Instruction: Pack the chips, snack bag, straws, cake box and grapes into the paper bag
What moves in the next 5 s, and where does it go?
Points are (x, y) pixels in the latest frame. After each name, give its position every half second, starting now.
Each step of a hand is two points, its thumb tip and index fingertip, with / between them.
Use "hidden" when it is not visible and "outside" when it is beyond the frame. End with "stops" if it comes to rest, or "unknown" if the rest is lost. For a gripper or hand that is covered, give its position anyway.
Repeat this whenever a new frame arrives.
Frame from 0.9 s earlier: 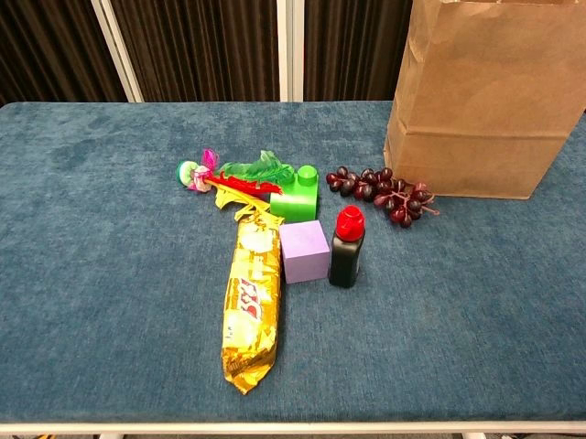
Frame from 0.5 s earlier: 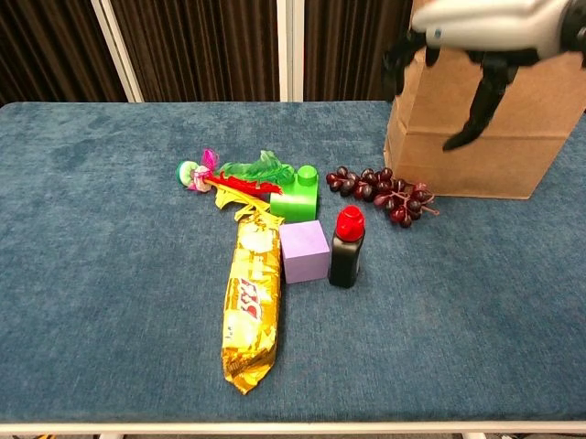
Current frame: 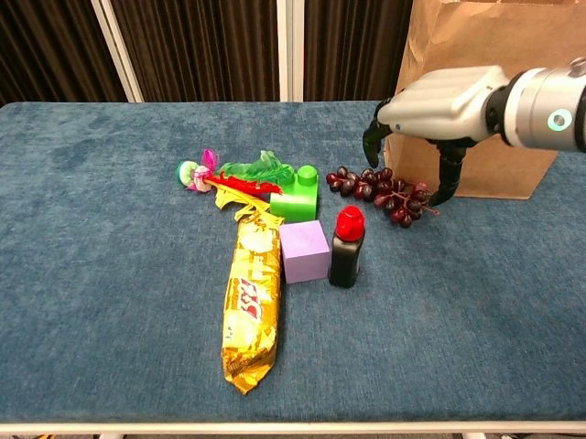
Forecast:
bunch of dark red grapes: (382, 192) (382, 192) (382, 192) (381, 192) (380, 194) (383, 204) (383, 214) (379, 218) (377, 213) (373, 212) (375, 218)
silver and black robot hand: (431, 203)/(375, 165) (422, 212)/(358, 172) (426, 218)/(355, 176) (431, 220)/(359, 177) (426, 221)/(362, 181) (418, 218)/(371, 187) (411, 218)/(373, 193) (407, 222)/(367, 194) (407, 220)/(361, 188) (403, 224)/(356, 192) (398, 228)/(363, 201)

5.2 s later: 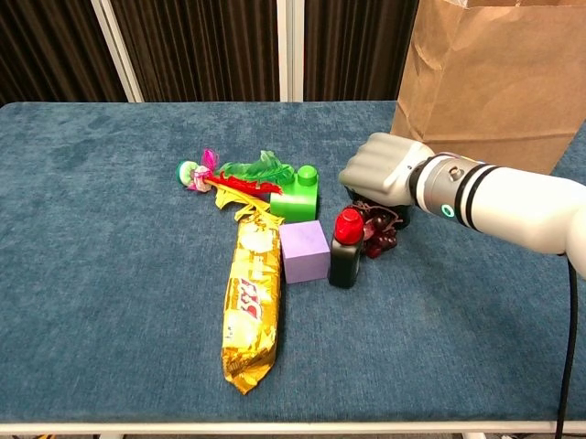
bunch of dark red grapes: (376, 220) (378, 199) (374, 62) hidden hidden hidden hidden hidden hidden hidden hidden
silver and black robot hand: (396, 227)/(368, 203) (396, 192)/(378, 172) (396, 48)/(373, 26) outside outside outside outside outside outside outside (415, 171)/(335, 84)

